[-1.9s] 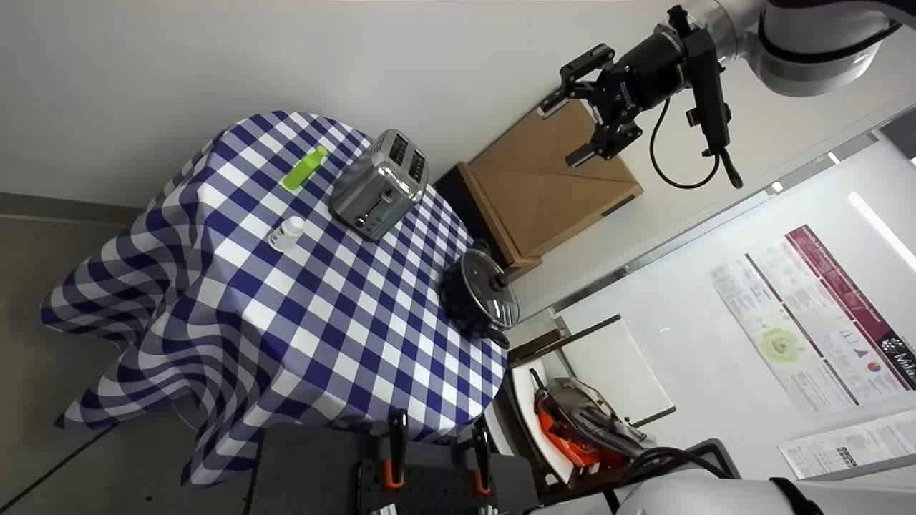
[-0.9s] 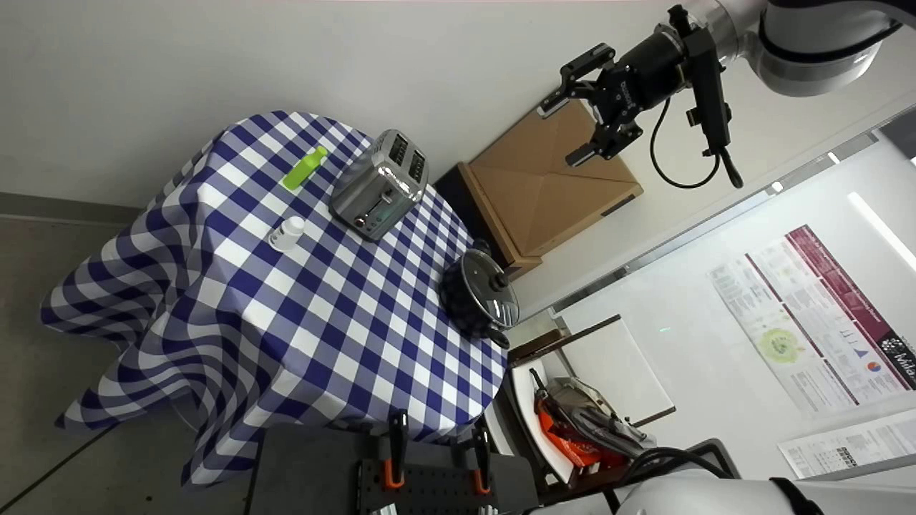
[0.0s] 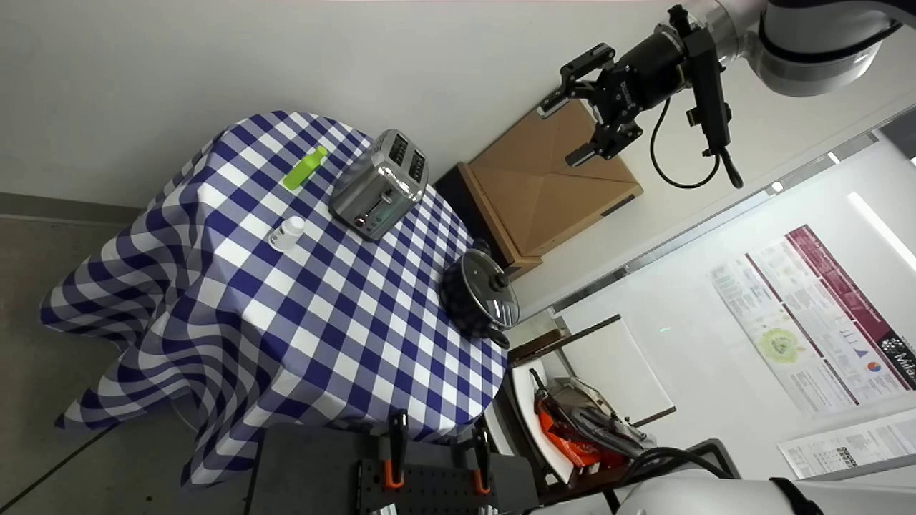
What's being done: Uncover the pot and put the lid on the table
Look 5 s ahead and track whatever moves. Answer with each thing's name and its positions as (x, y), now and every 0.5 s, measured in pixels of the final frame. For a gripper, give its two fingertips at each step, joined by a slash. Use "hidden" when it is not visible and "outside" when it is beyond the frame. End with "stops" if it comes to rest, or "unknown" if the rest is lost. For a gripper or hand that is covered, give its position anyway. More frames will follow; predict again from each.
gripper: (567, 162)/(541, 118) (567, 162)/(541, 118) (569, 169)/(539, 135) (569, 192)/(543, 165) (563, 230)/(540, 208) (541, 257)/(519, 238) (528, 276)/(506, 258) (528, 285)/(506, 268) (522, 293)/(500, 275) (521, 294)/(498, 276) (513, 293)/(497, 280)

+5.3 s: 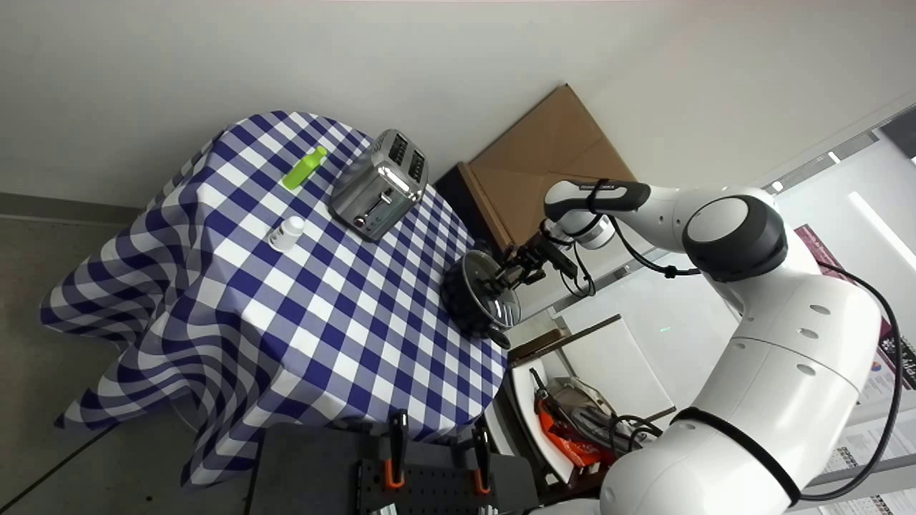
glass pot lid with black knob: (492, 289) (490, 270) (487, 248) (452, 243) (435, 276) (431, 299) (412, 307) (408, 308) stops
gripper: (510, 290)/(498, 280) (511, 286)/(499, 276) (511, 253)/(499, 243) (473, 241)/(460, 232) (458, 275)/(443, 267) (453, 295)/(437, 290) (433, 303)/(417, 299) (435, 300)/(411, 295) (456, 294)/(427, 283) (499, 265)/(472, 247) (526, 256)/(498, 236)

